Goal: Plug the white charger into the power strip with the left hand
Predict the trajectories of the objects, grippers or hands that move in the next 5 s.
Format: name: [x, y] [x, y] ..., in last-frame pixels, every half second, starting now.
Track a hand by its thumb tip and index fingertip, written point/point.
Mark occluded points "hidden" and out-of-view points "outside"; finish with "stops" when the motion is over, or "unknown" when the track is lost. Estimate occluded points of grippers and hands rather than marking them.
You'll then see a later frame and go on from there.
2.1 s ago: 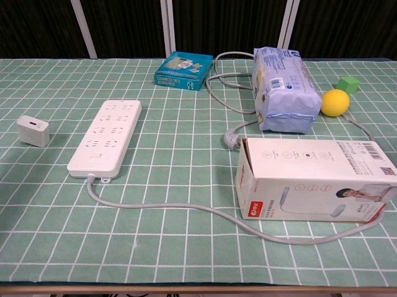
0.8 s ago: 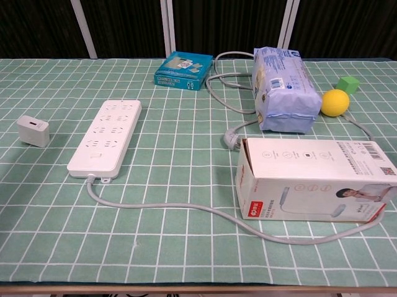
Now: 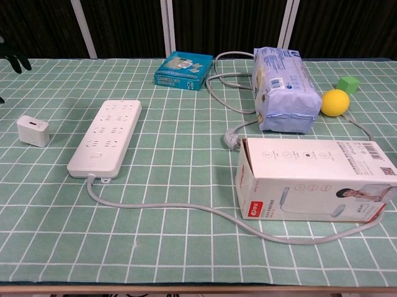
white charger: [34, 131] [34, 131] [34, 131] [34, 131] [34, 131] [34, 131] [34, 131] [35, 129] [38, 116] [44, 88] [50, 87]
left robot hand: [3, 102]/[19, 72] [22, 124]/[36, 100] [34, 133]/[46, 113] [37, 135]/[45, 119] [33, 134]/[40, 120] [30, 136]/[35, 120] [32, 135]/[37, 120] [37, 133]/[40, 119] [40, 119]/[41, 105] [43, 88]/[44, 73] [45, 87]/[48, 70]

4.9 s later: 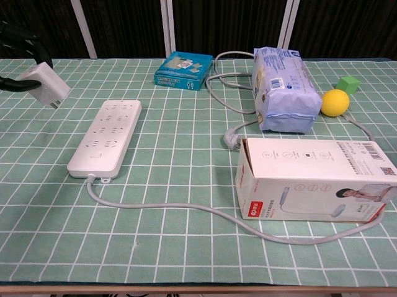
white charger: [45, 84] [72, 100] [86, 115] [90, 123] [92, 125] [94, 129] [93, 132] [96, 132] stops
left robot hand: [39, 84]/[42, 66] [69, 100]/[72, 85] [85, 115]/[88, 101] [90, 124]/[93, 109] [92, 126]/[95, 111] [94, 131]/[97, 116] [94, 133]/[97, 118] [95, 133]/[103, 116] [89, 130]/[112, 108] [80, 97]/[105, 75] [60, 81]/[80, 74]

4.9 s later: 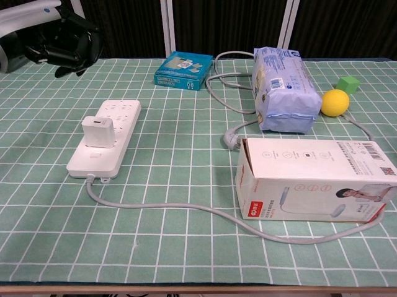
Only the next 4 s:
left robot hand: [57, 75]/[79, 69] [70, 104]/[84, 93] [79, 118]/[94, 107] [84, 129]/[99, 118] [82, 133]/[98, 123] [80, 134]/[97, 125] [76, 134]/[95, 126] [68, 106]/[88, 97] [41, 66]/[72, 66]

